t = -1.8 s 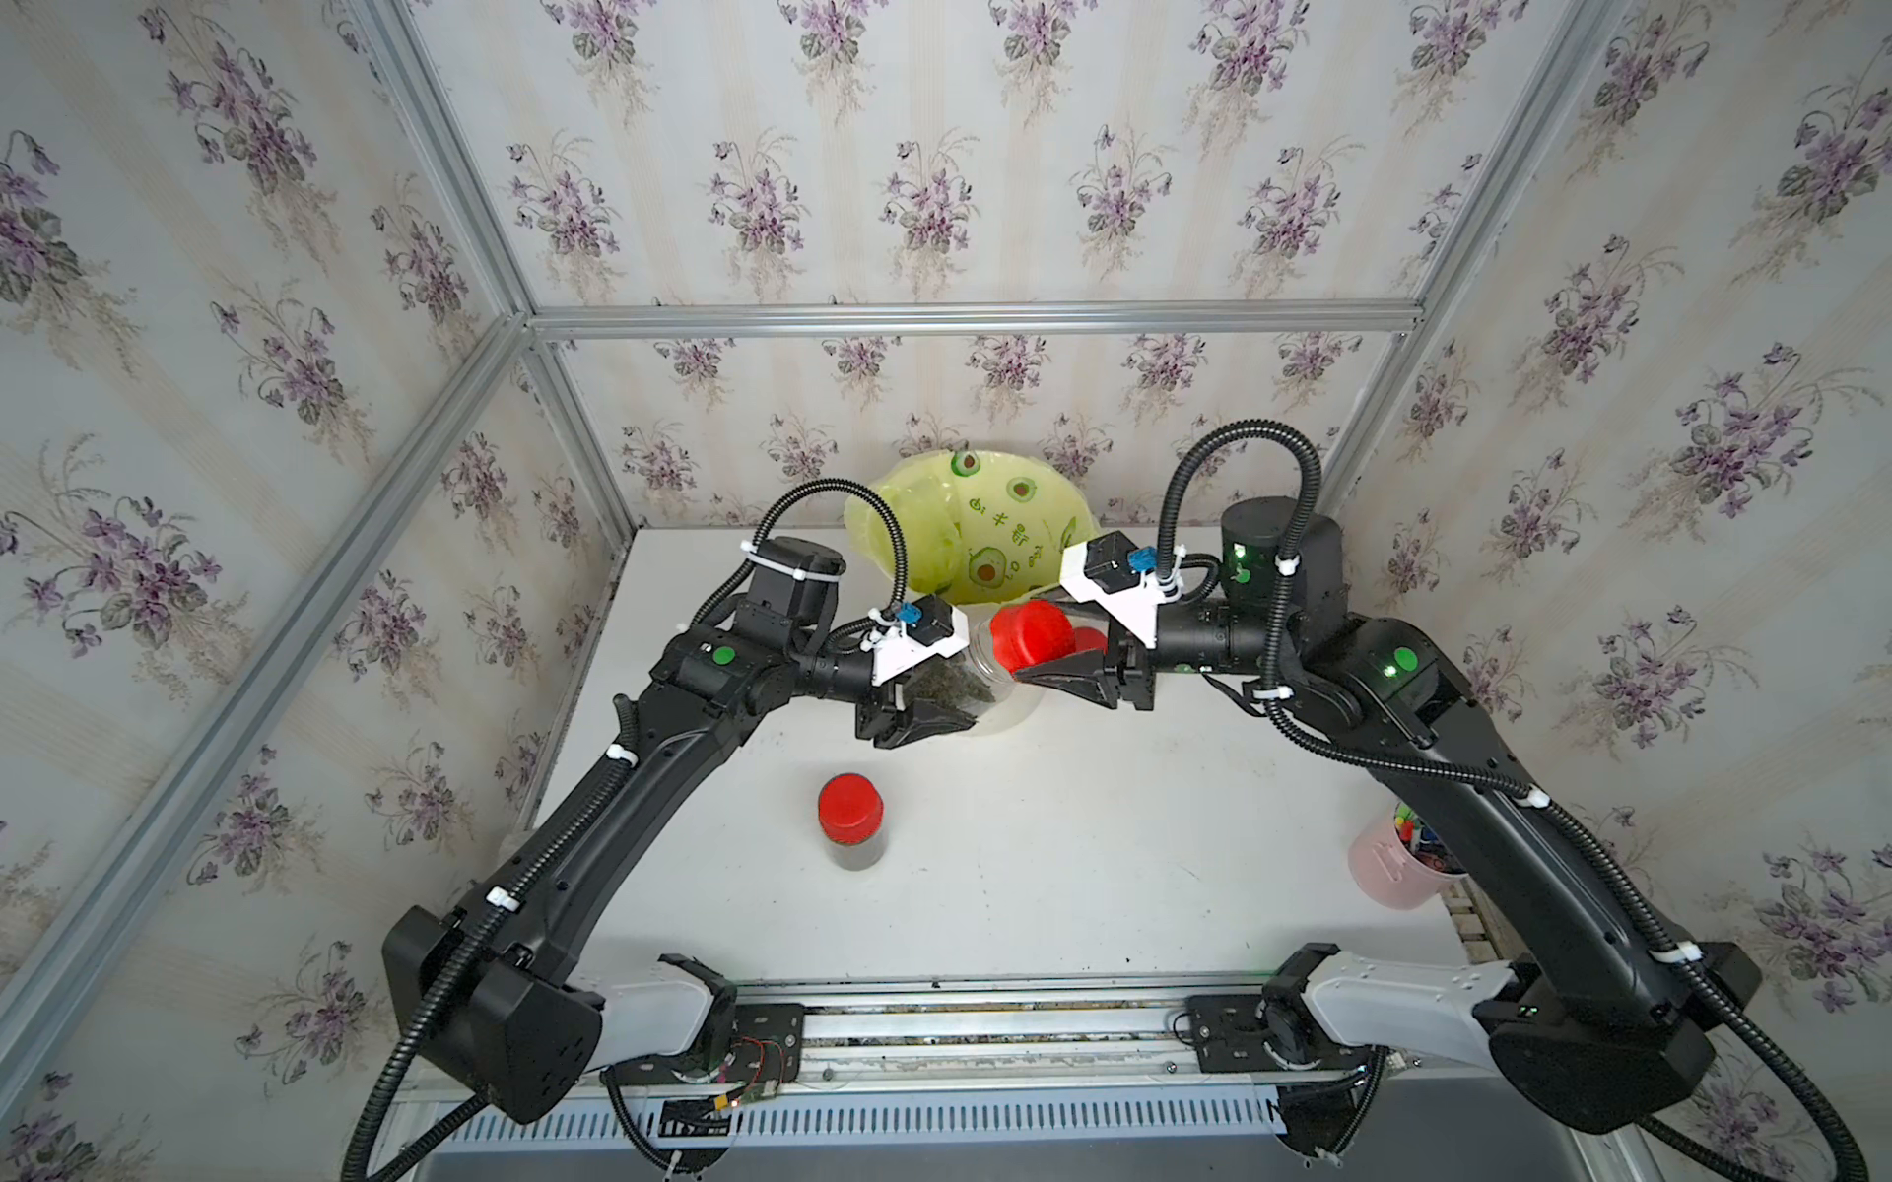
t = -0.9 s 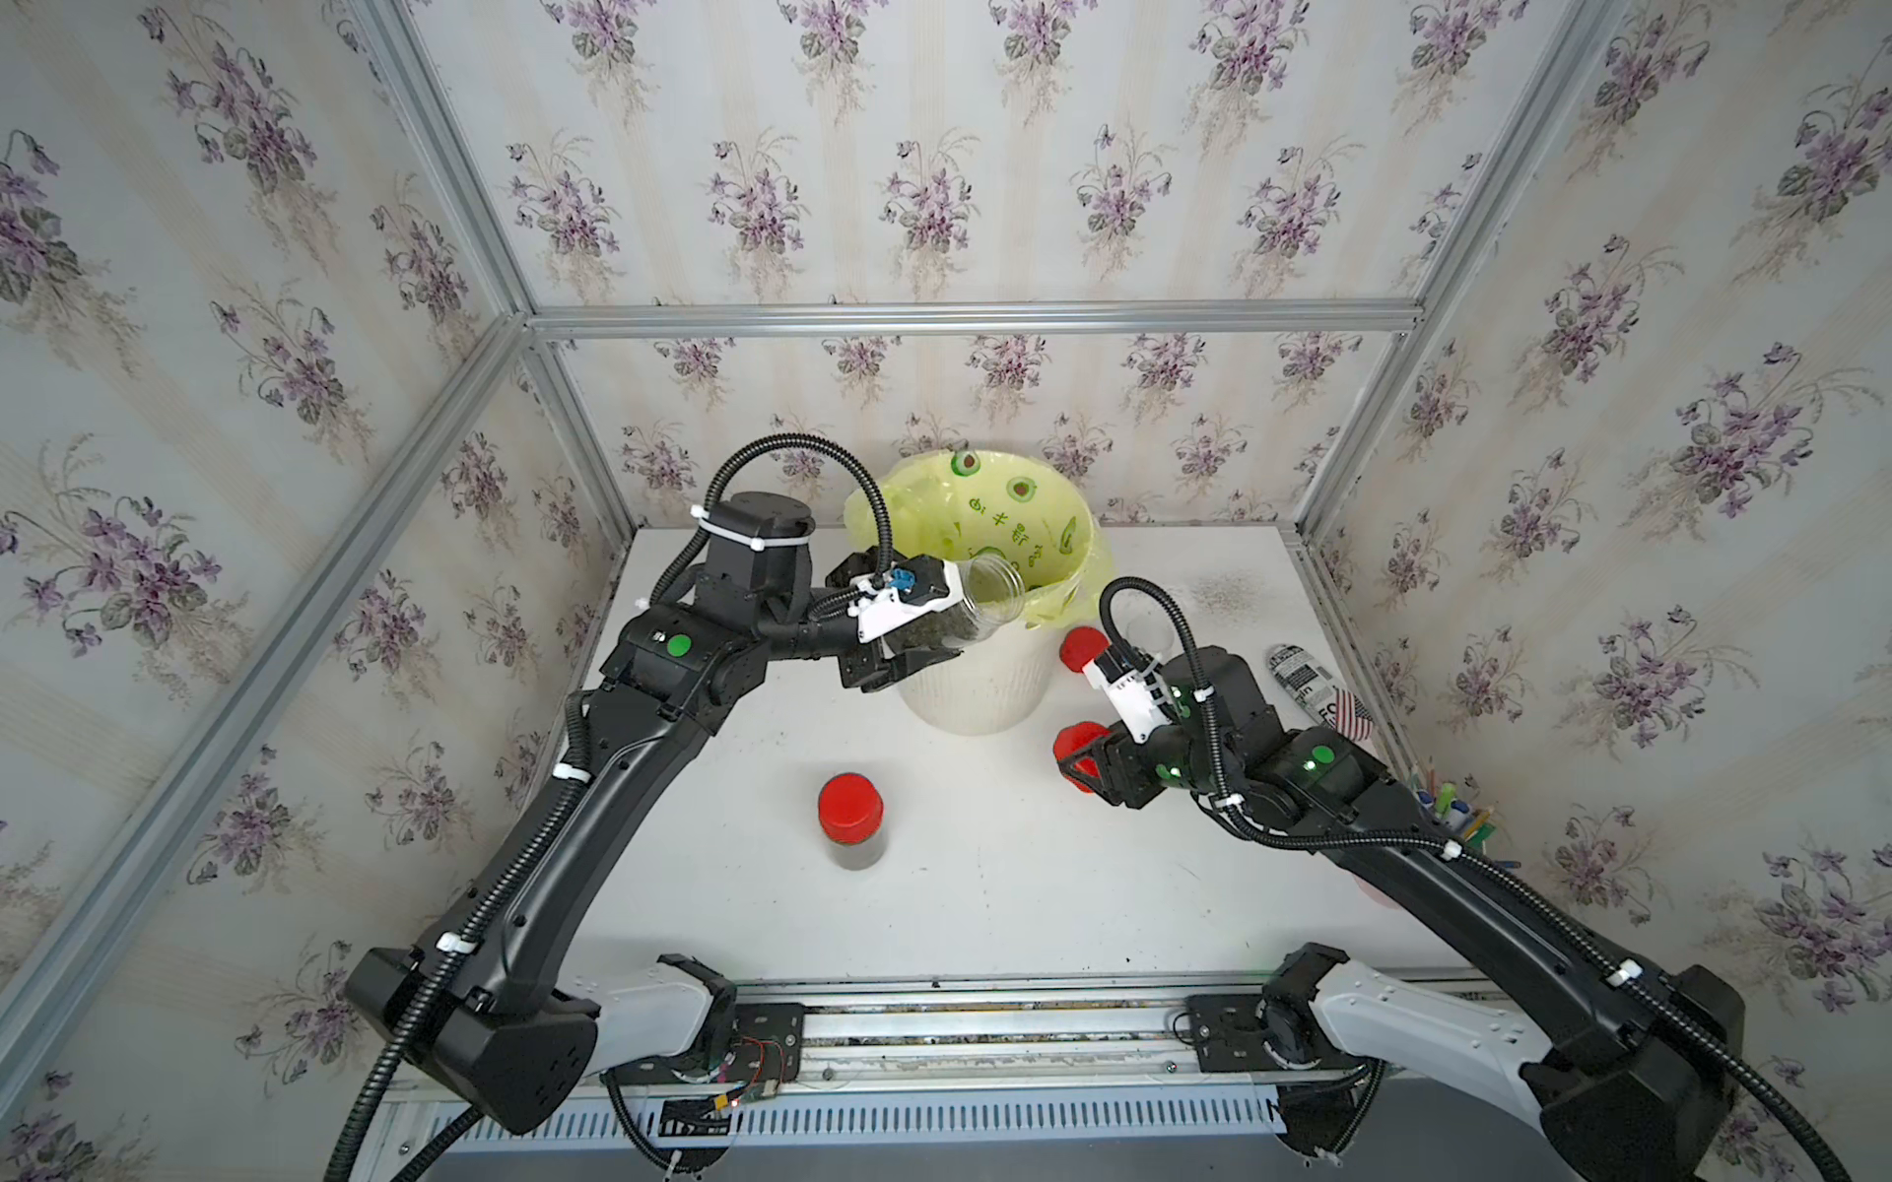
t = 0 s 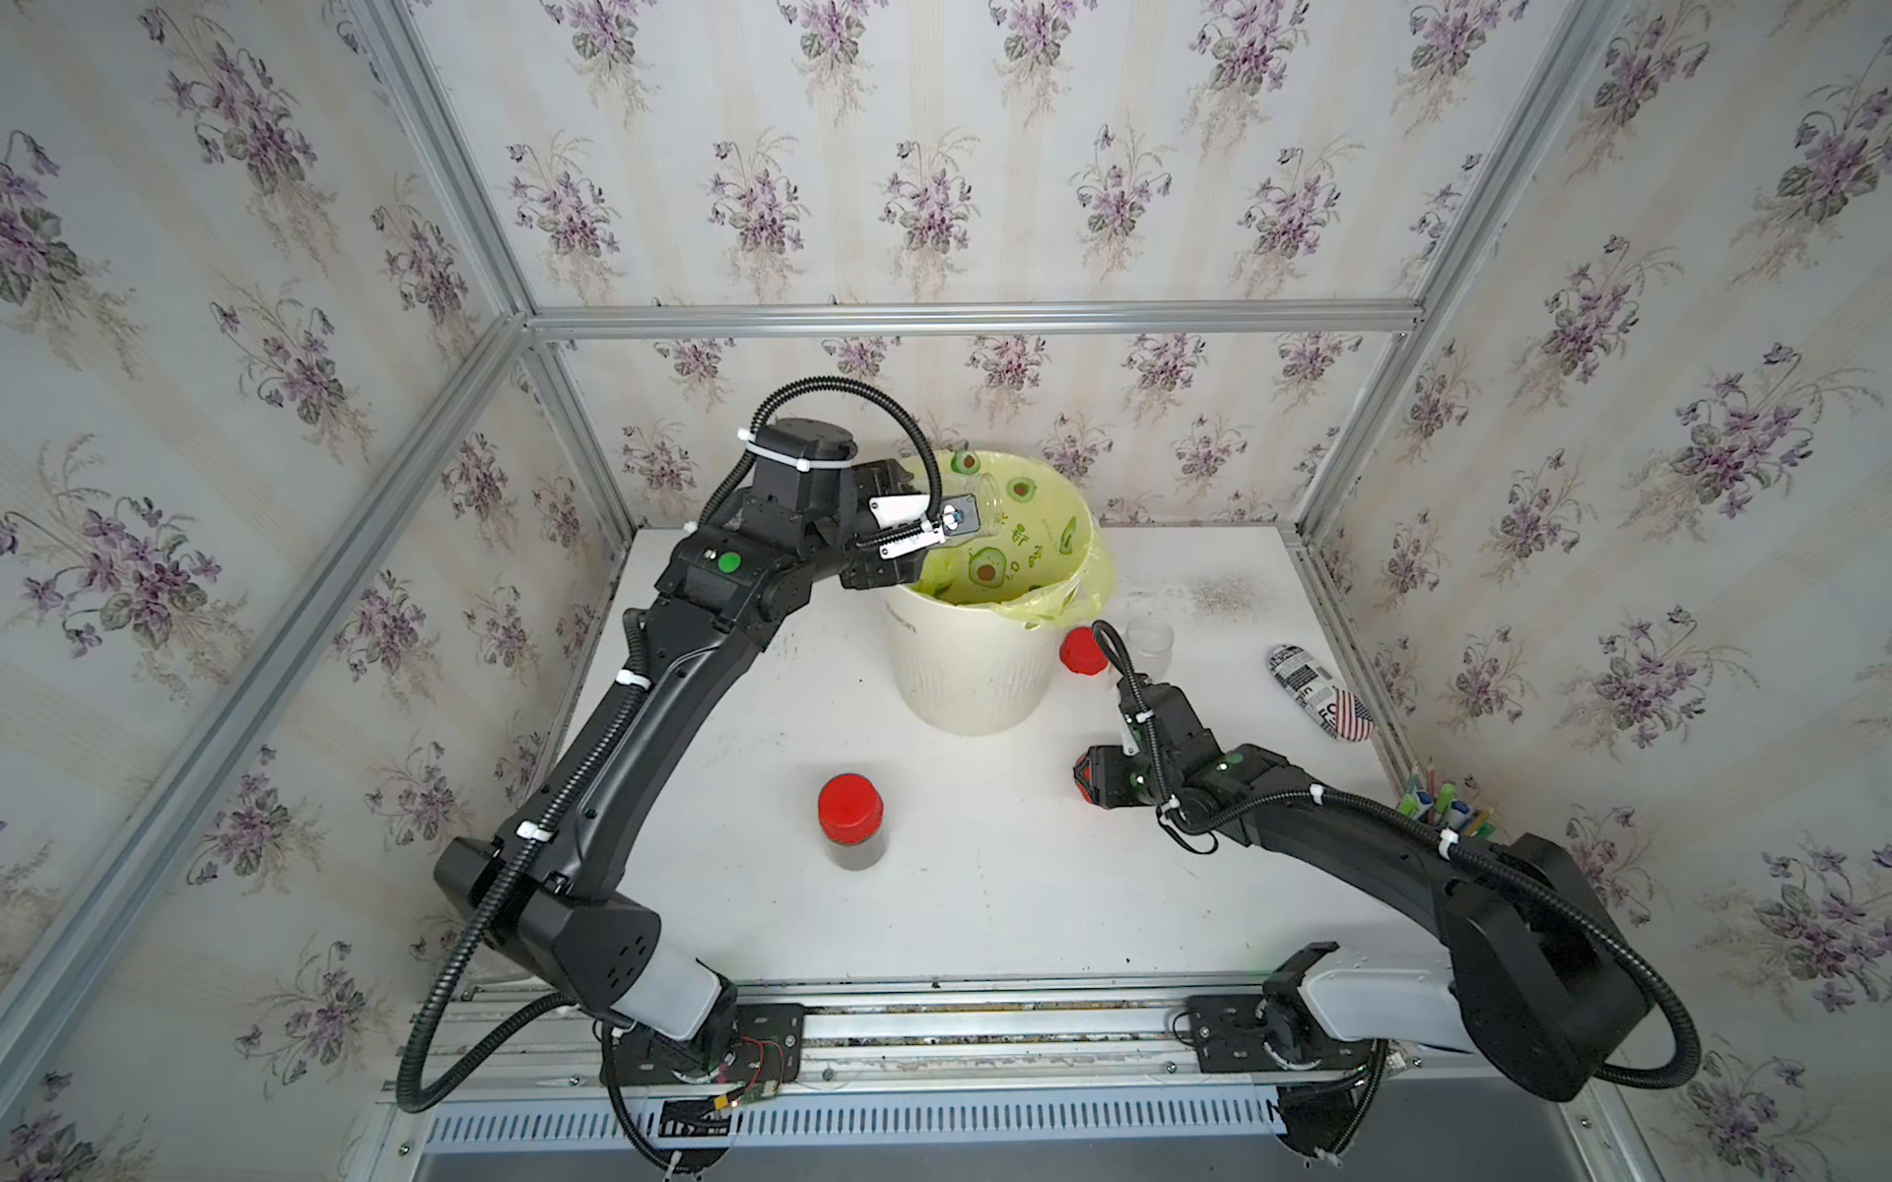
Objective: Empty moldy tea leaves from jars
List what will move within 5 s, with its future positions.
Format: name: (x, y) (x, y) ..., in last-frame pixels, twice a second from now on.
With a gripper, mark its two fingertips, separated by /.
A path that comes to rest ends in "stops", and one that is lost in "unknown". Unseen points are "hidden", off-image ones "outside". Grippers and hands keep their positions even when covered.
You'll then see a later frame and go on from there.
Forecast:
robot's left gripper: (910, 479)/(924, 544) (913, 448)/(907, 510) (922, 449)/(896, 504) (930, 453)/(895, 503) (936, 445)/(898, 493) (940, 429)/(902, 479) (938, 443)/(900, 492) (933, 450)/(892, 499) (934, 443)/(893, 492) (936, 450)/(895, 499) (935, 427)/(926, 490)
robot's right gripper: (1084, 771)/(1125, 770) (1083, 770)/(1123, 772) (1071, 760)/(1125, 763) (1067, 747)/(1125, 750) (1072, 743)/(1130, 747) (1073, 738)/(1130, 743) (1075, 738)/(1132, 743) (1076, 732)/(1132, 738) (1074, 730)/(1130, 736) (1073, 727)/(1127, 732) (1086, 667)/(1129, 659)

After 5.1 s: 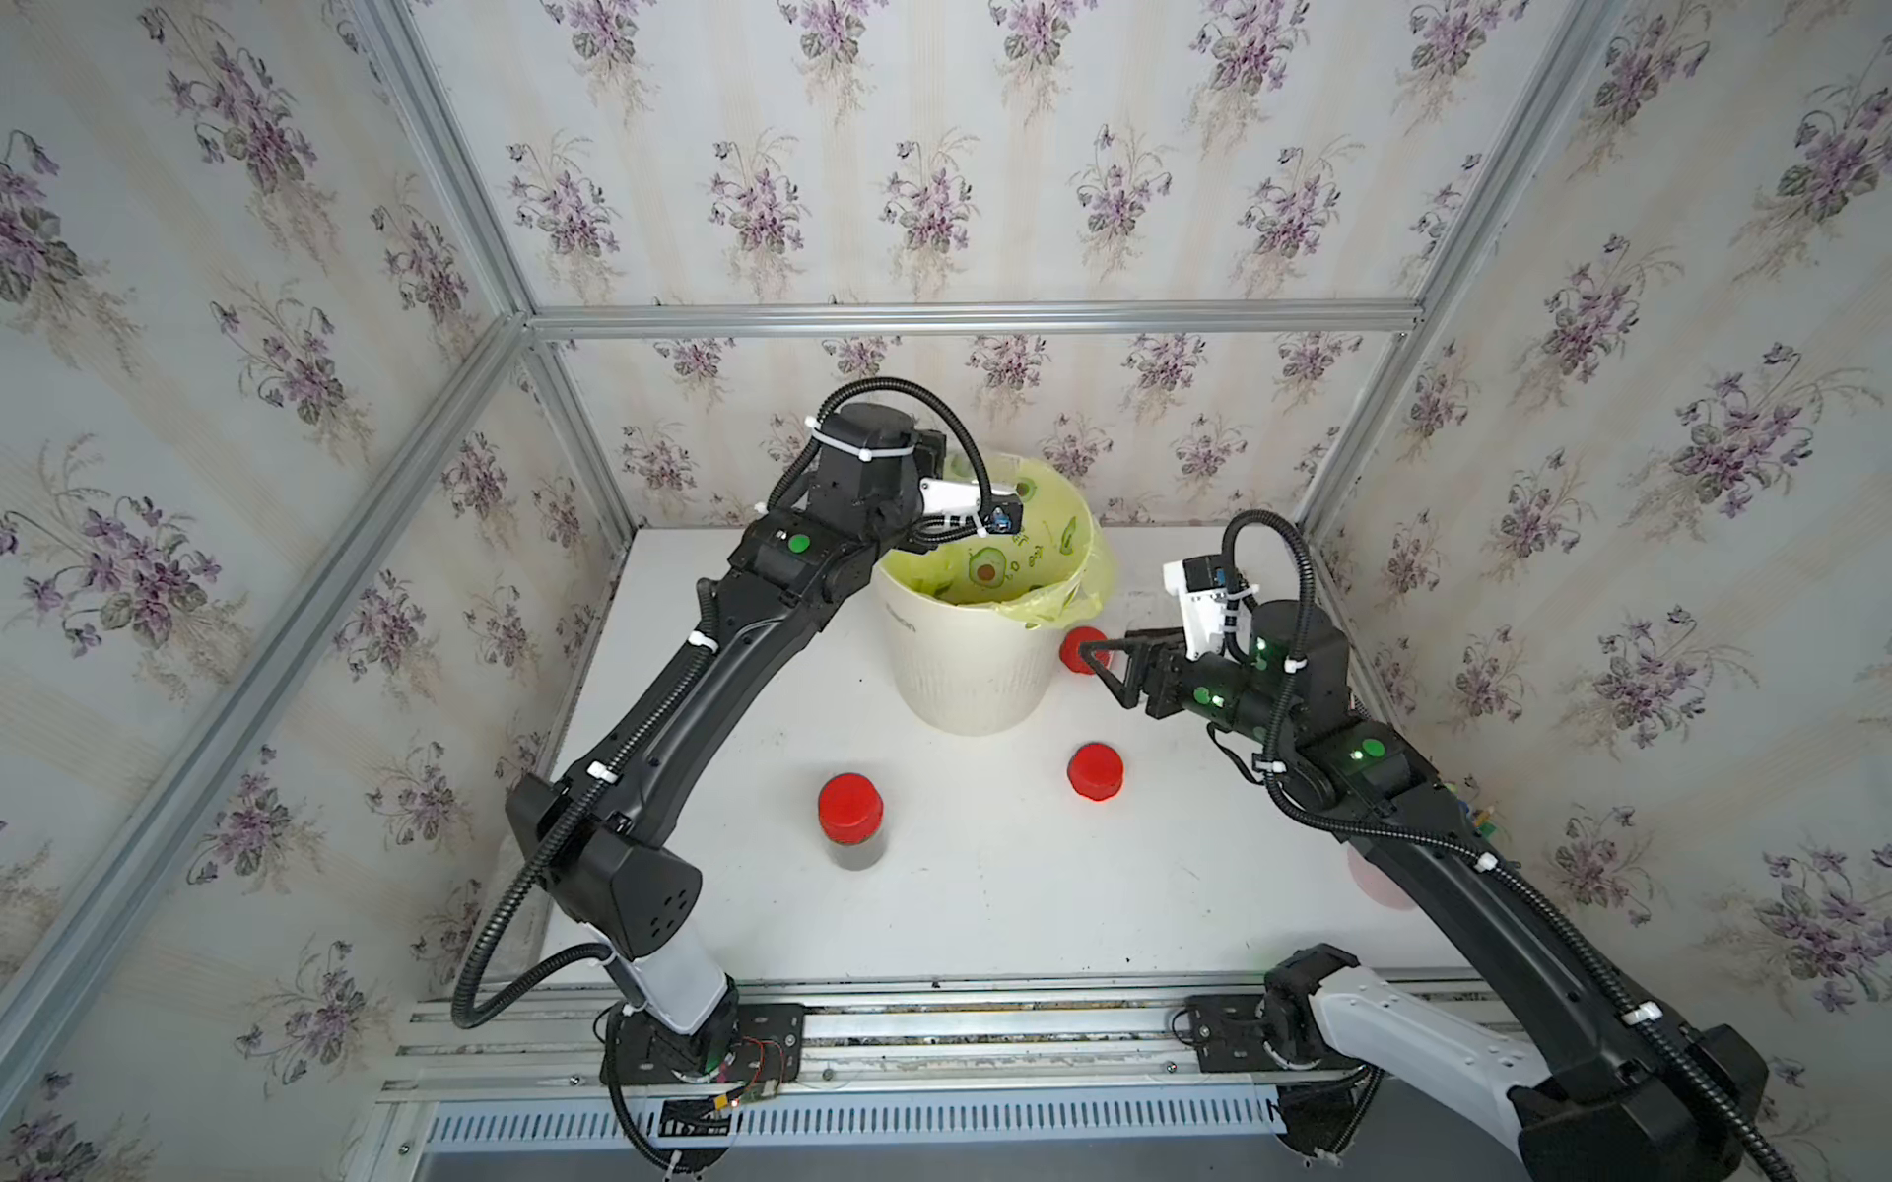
clear open jar: (970, 511) (975, 514) (976, 514) (976, 515) (978, 516) (979, 517) (979, 520) (993, 526) (1008, 583) (1011, 726) (1025, 781)
robot's left gripper: (935, 436)/(931, 499) (936, 461)/(938, 525) (939, 464)/(941, 528) (942, 465)/(944, 530) (946, 466)/(947, 531) (949, 468)/(950, 534) (945, 465)/(945, 534) (925, 446)/(933, 536) (797, 433)/(861, 506) (739, 426)/(829, 467) (736, 439)/(828, 475)
robot's right gripper: (1085, 646)/(1126, 638) (1053, 555)/(1078, 548) (1028, 526)/(1046, 520) (1019, 517)/(1035, 512) (1007, 508)/(1017, 505) (1004, 509)/(1007, 508) (999, 509)/(1000, 509) (1029, 499)/(1031, 499) (1081, 544)/(1083, 543) (1045, 712)/(1049, 710) (1057, 764)/(1061, 762)

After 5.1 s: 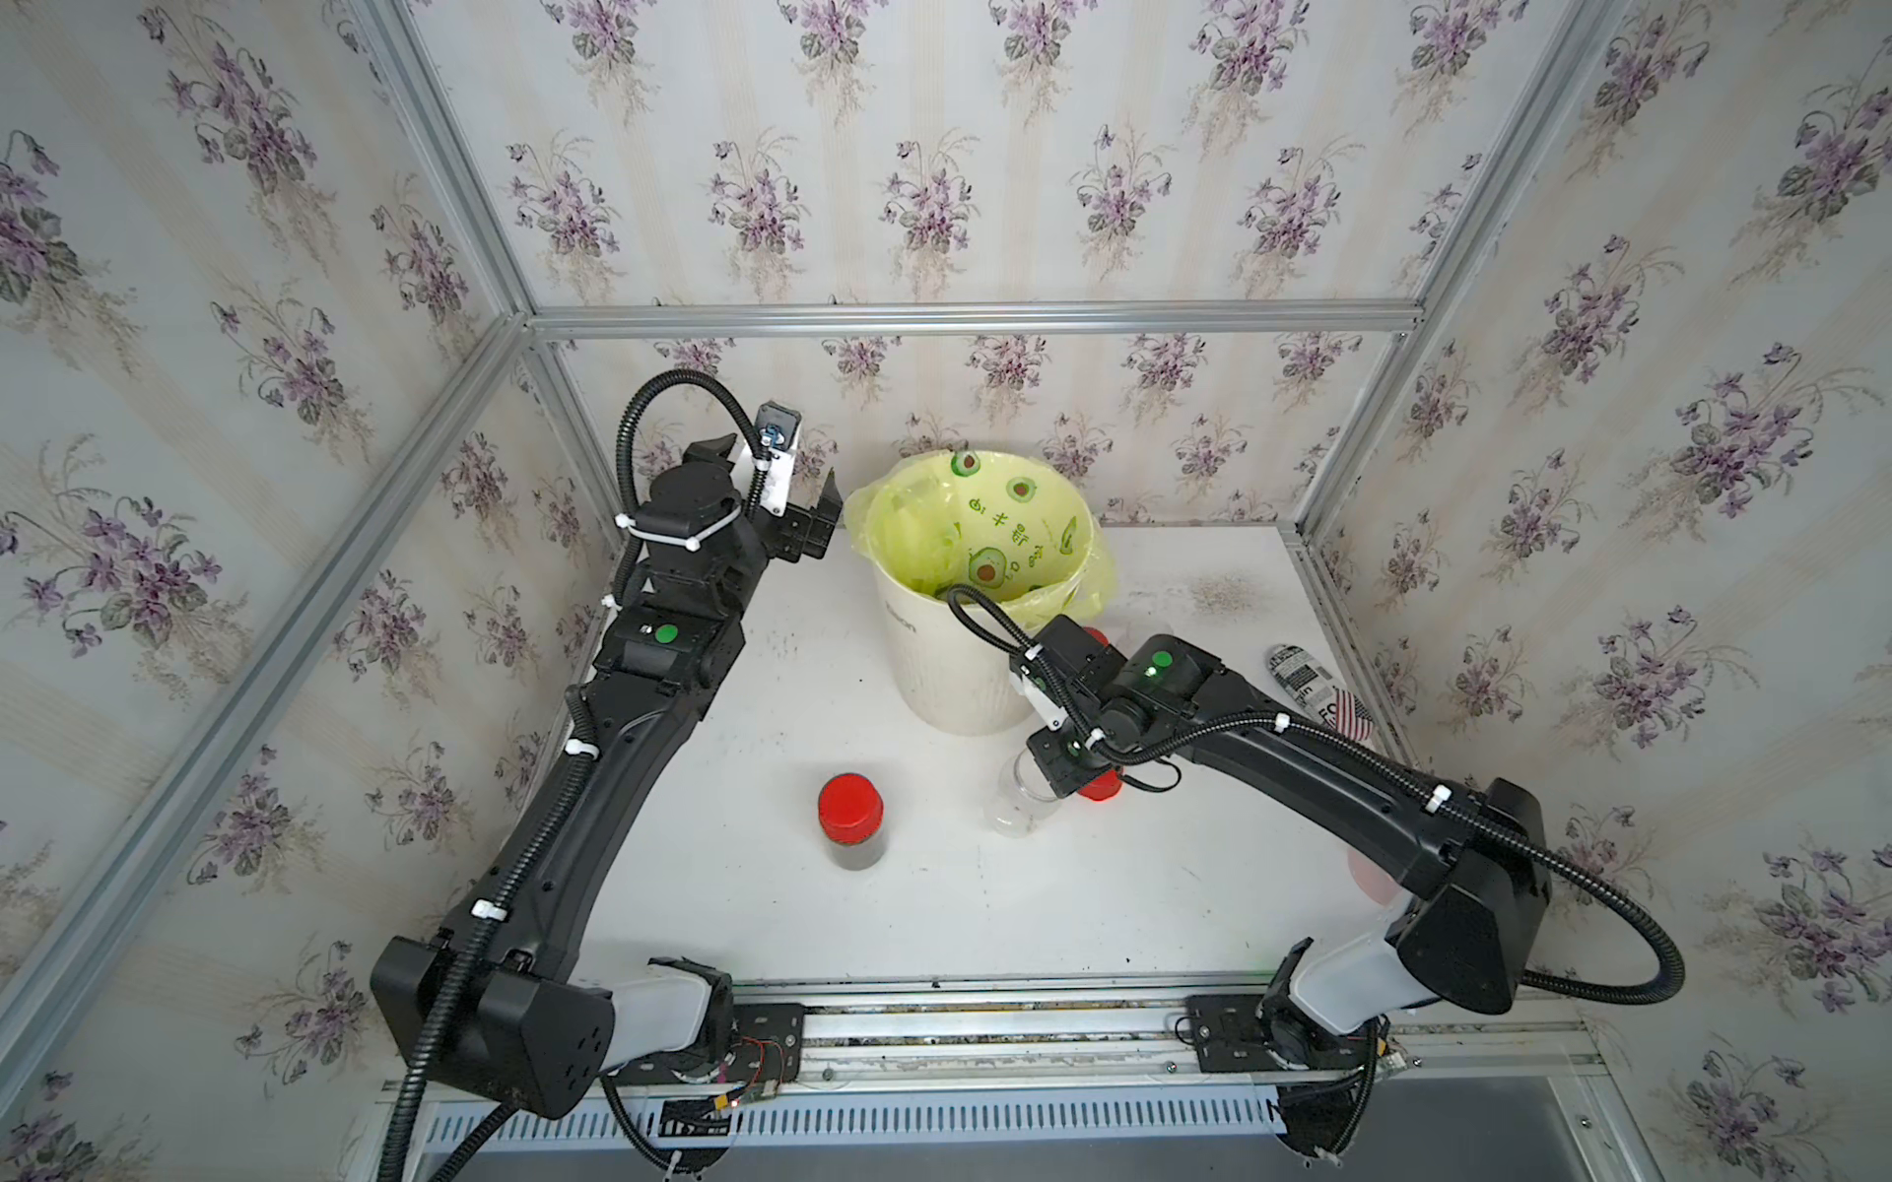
red-lidded jar of tea leaves: (851, 819) (851, 819) (851, 819) (851, 819) (851, 819) (851, 819) (851, 819) (851, 819) (851, 819) (848, 819) (889, 750)
robot's right gripper: (1057, 764)/(1061, 761) (1050, 770)/(1053, 768) (1045, 773)/(1059, 765) (1003, 760)/(1052, 730) (885, 795)/(928, 743) (837, 816)/(882, 758) (829, 828)/(872, 772) (830, 836)/(871, 784) (823, 834)/(862, 785) (827, 820)/(857, 784) (852, 787)/(885, 747)

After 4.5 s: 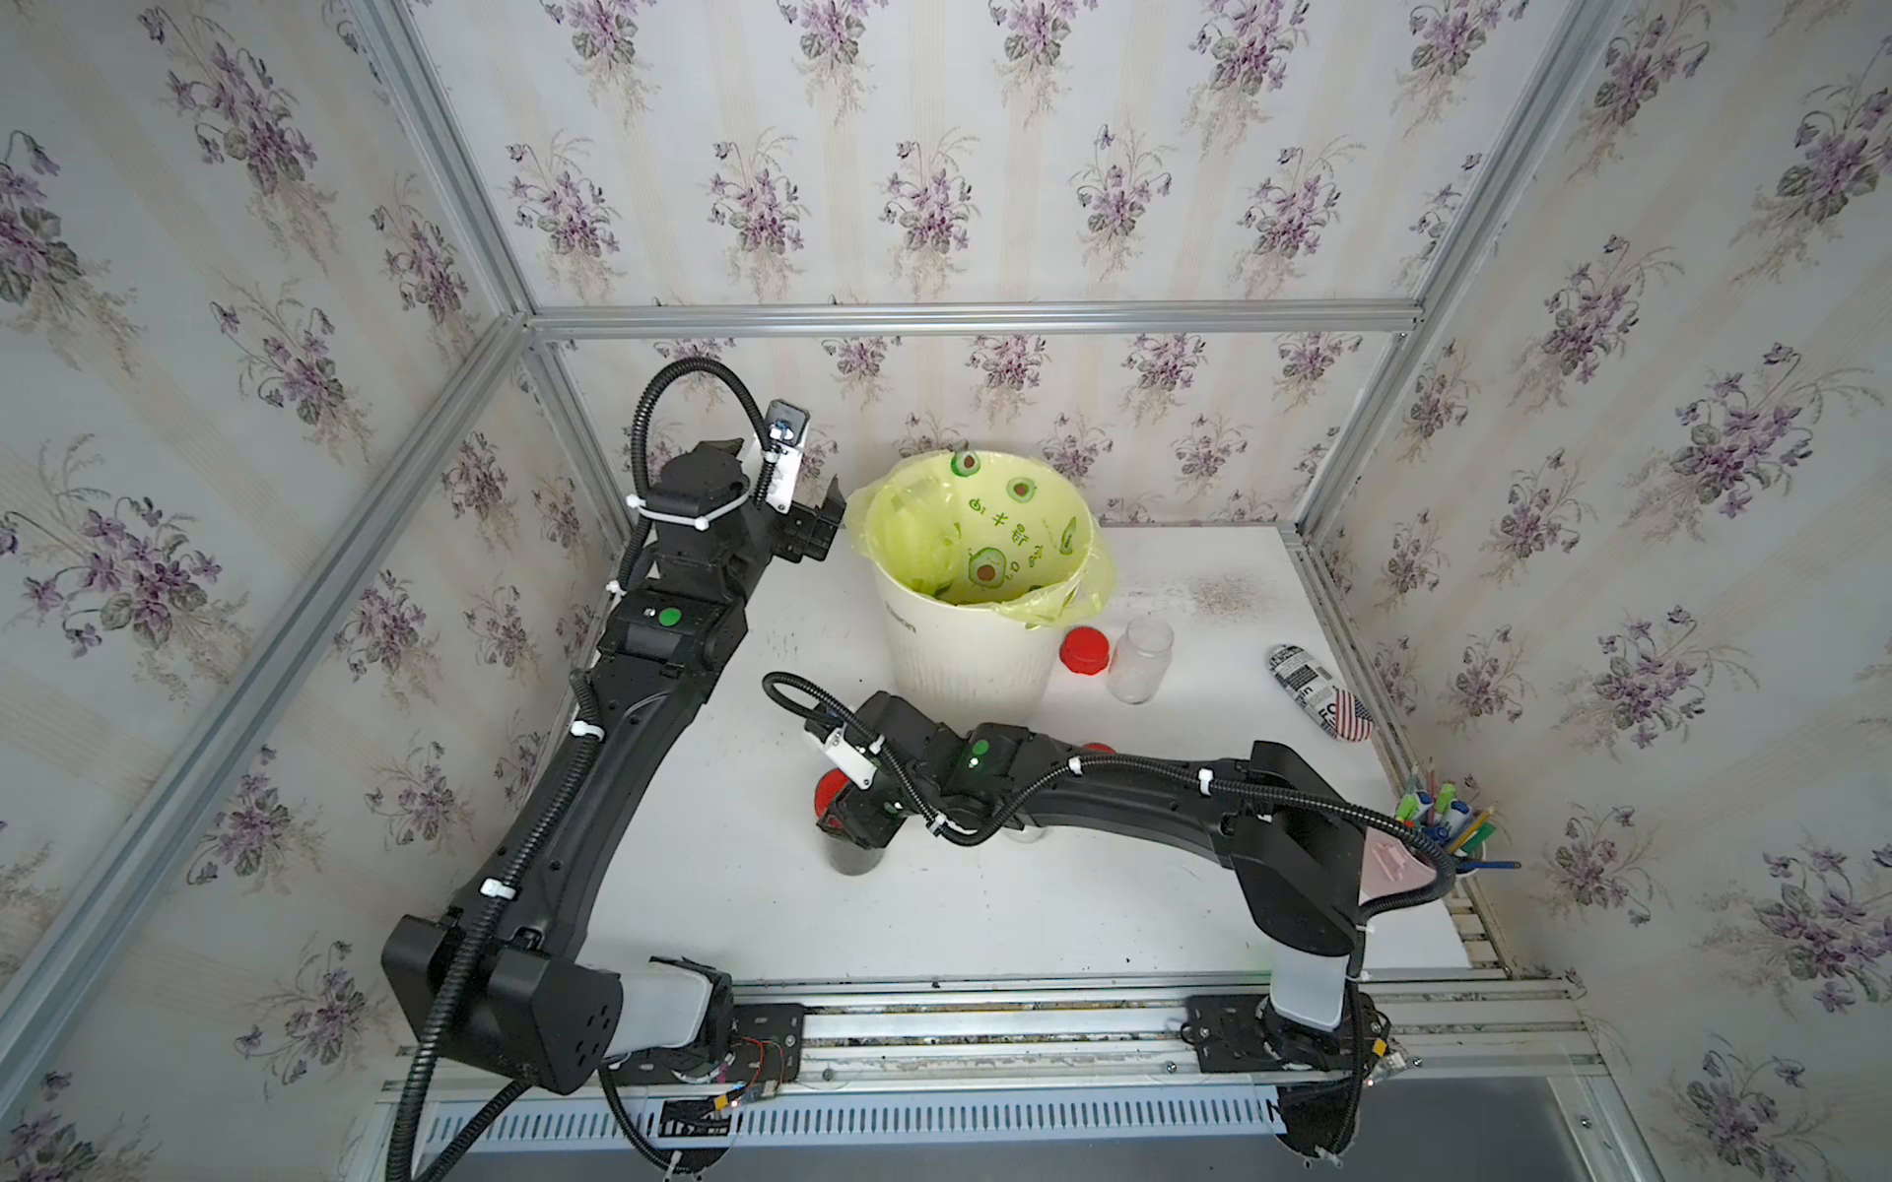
red-lidded jar of tea leaves: (848, 819) (889, 750) (930, 682) (954, 627) (952, 591) (928, 594) stops
robot's left gripper: (741, 444)/(830, 482) (755, 447)/(842, 489) (815, 475)/(881, 540) (886, 539)/(913, 623) (923, 568)/(938, 652) stops
robot's right gripper: (827, 820)/(857, 784) (852, 787)/(885, 747) (916, 675)/(953, 639) (965, 614)/(1002, 580) (950, 588)/(981, 552) (928, 589)/(956, 553) (928, 586)/(955, 550) (933, 589)/(959, 552) (930, 591)/(960, 549) (930, 599)/(968, 541) (936, 581)/(976, 533)

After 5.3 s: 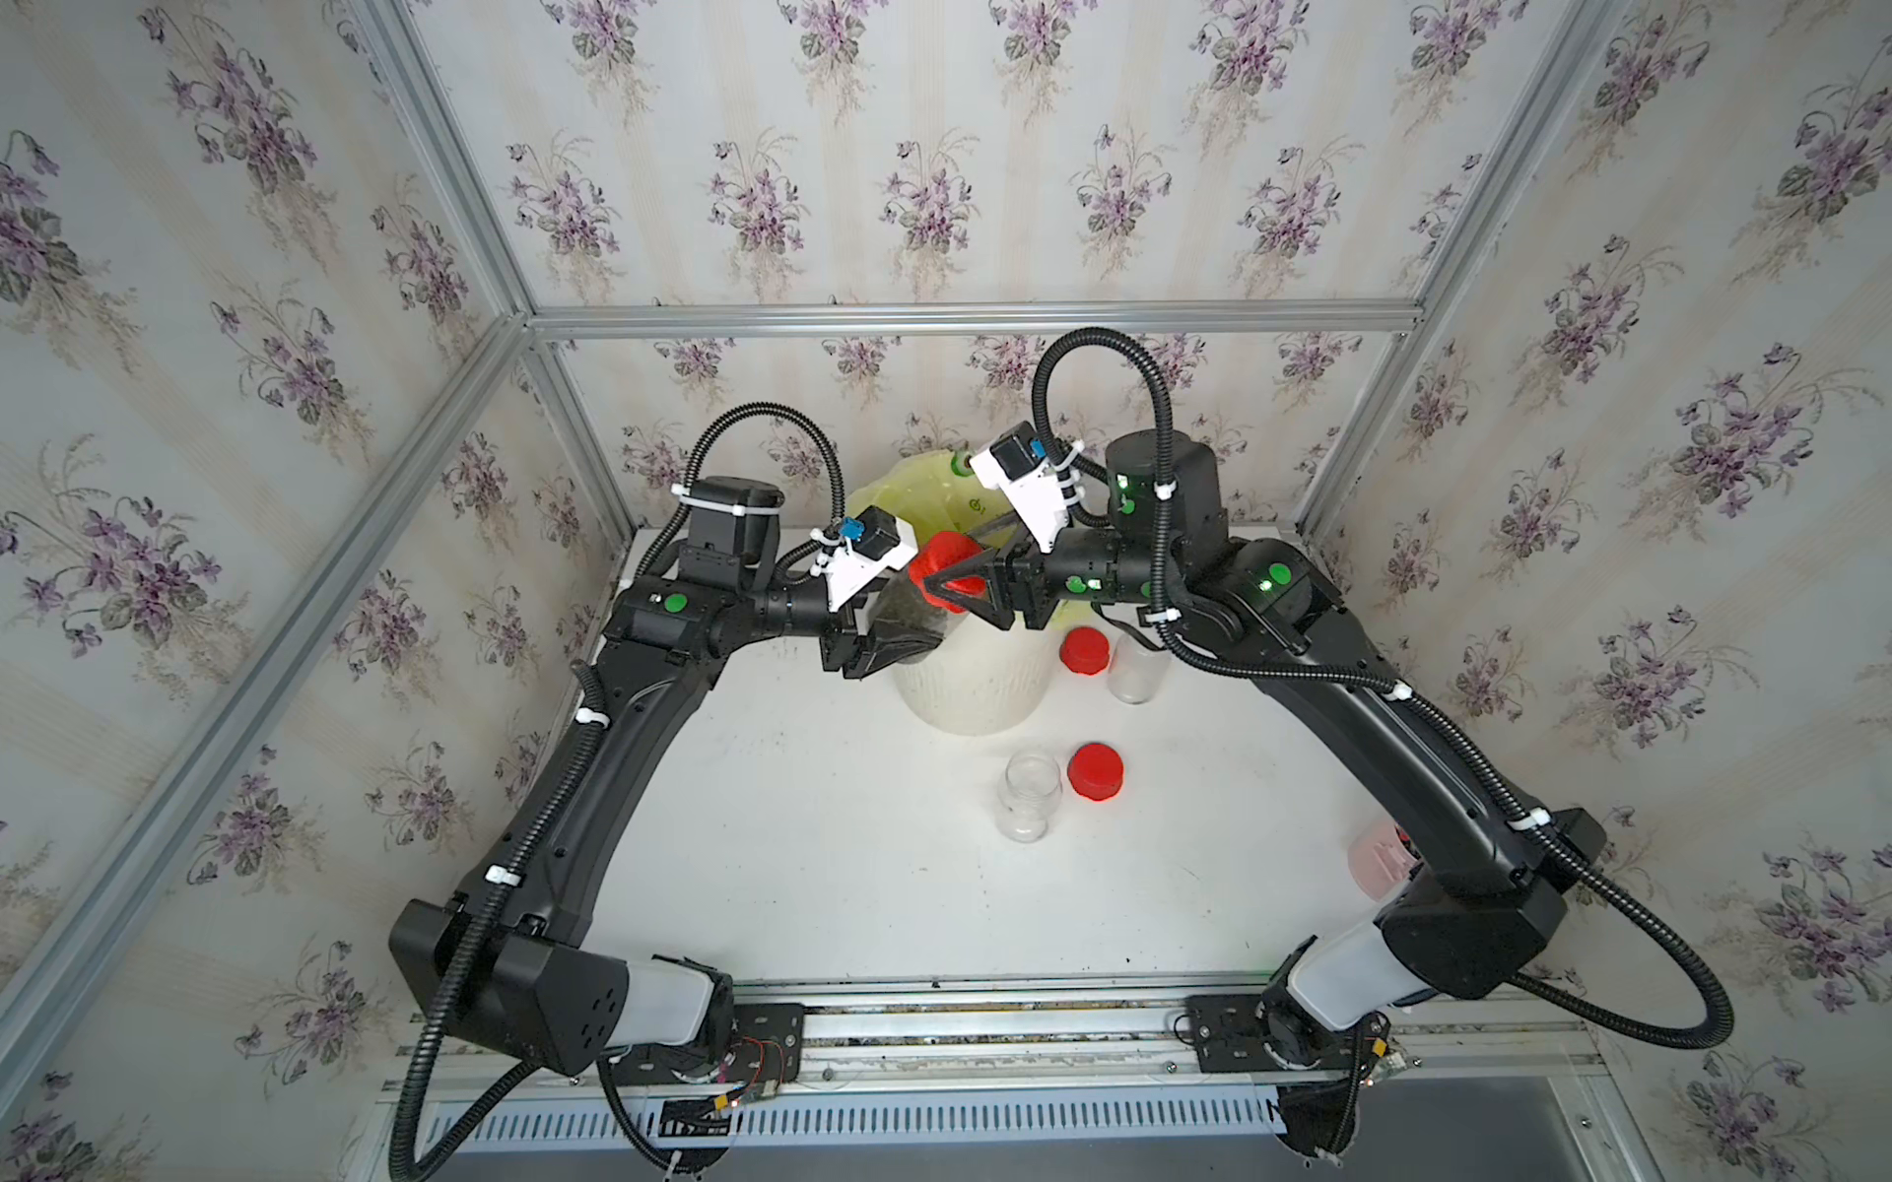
robot's right gripper: (932, 578)/(962, 542) (934, 567)/(946, 545) (955, 614)/(977, 551) (938, 644)/(968, 572) (911, 625)/(945, 555) (887, 617)/(924, 554) (895, 608)/(920, 571) (911, 600)/(937, 566) (922, 596)/(948, 563) stops

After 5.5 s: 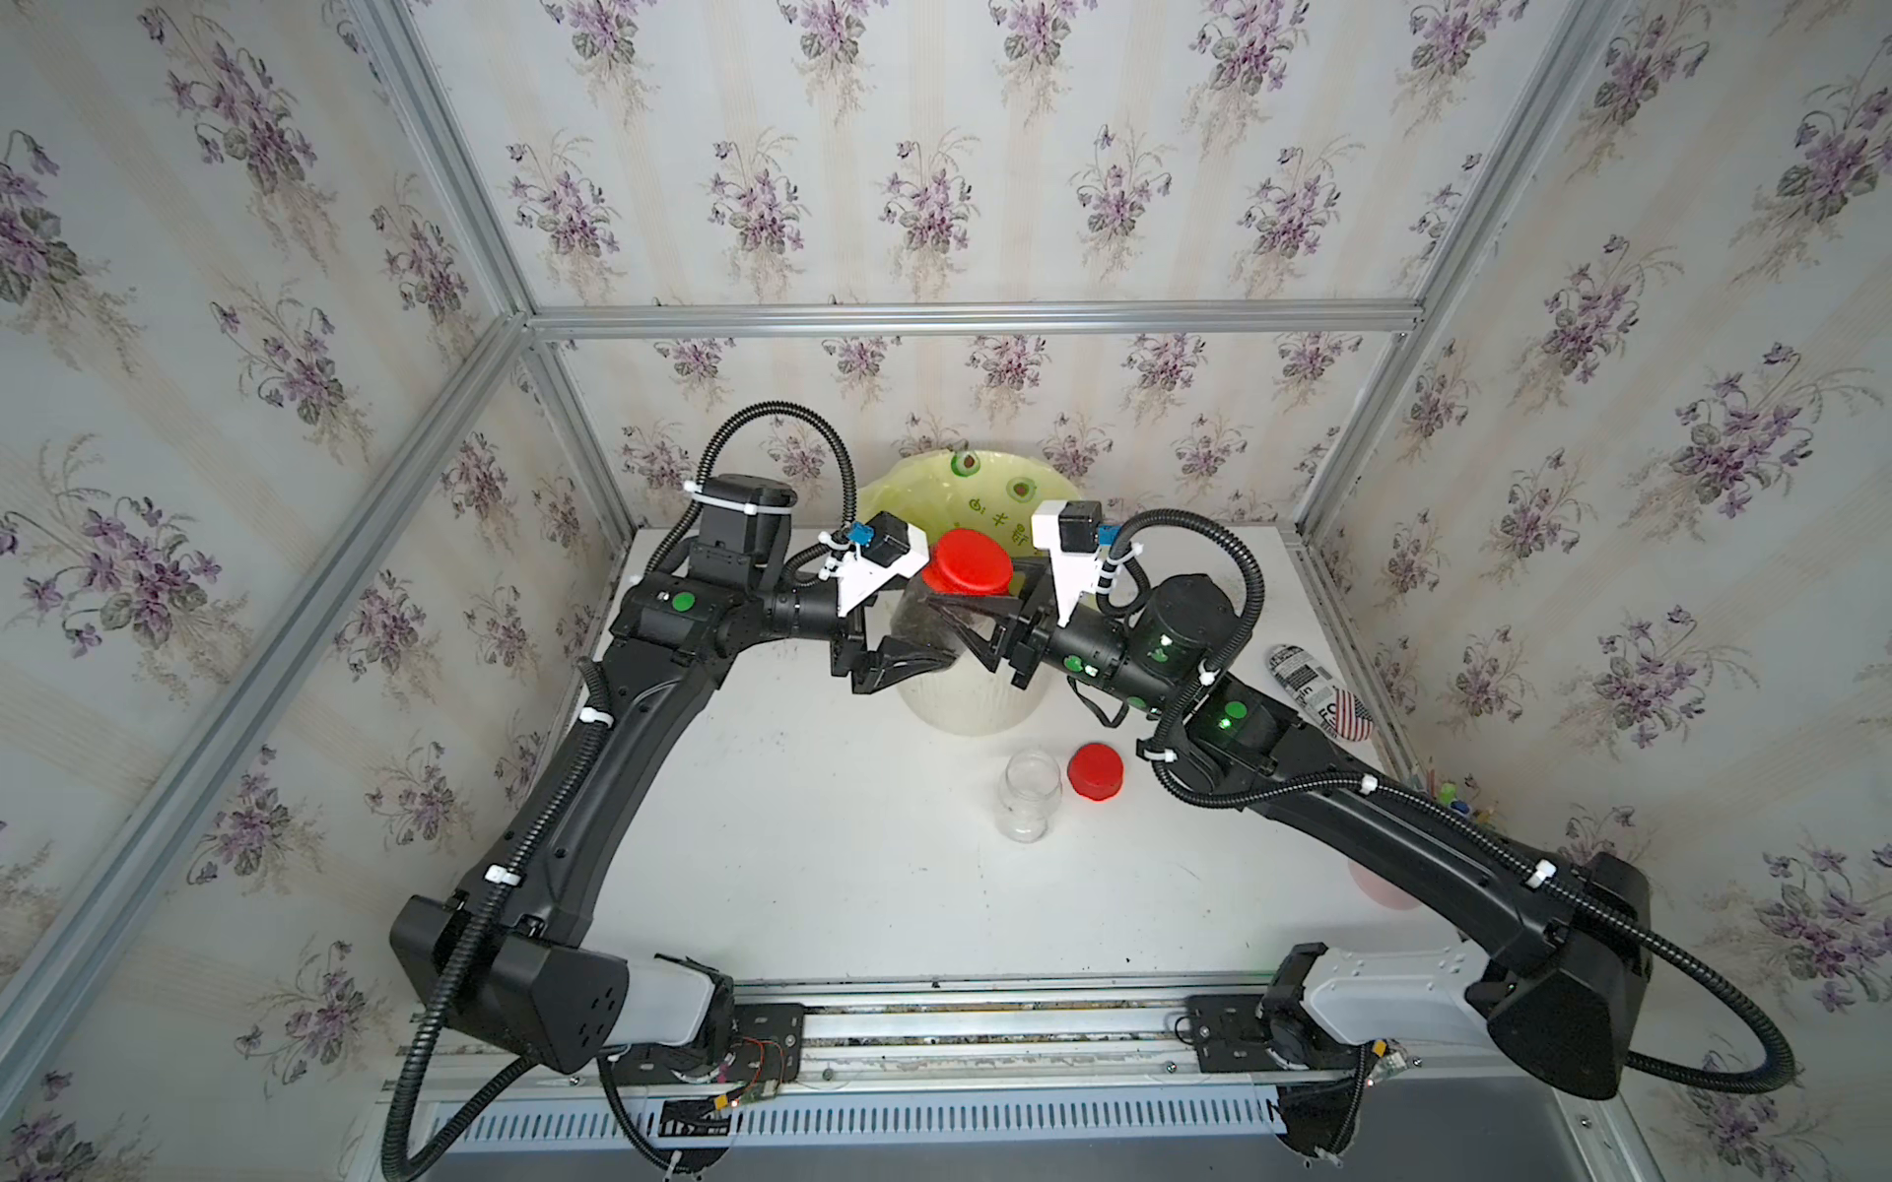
robot's right gripper: (933, 595)/(957, 566) (932, 594)/(955, 565) (934, 592)/(956, 563) (933, 594)/(955, 565) (925, 606)/(959, 559) (922, 611)/(962, 562) (935, 616)/(981, 564) (960, 594)/(1013, 536) (949, 582)/(998, 530) (949, 585)/(987, 538) (946, 575)/(975, 534)

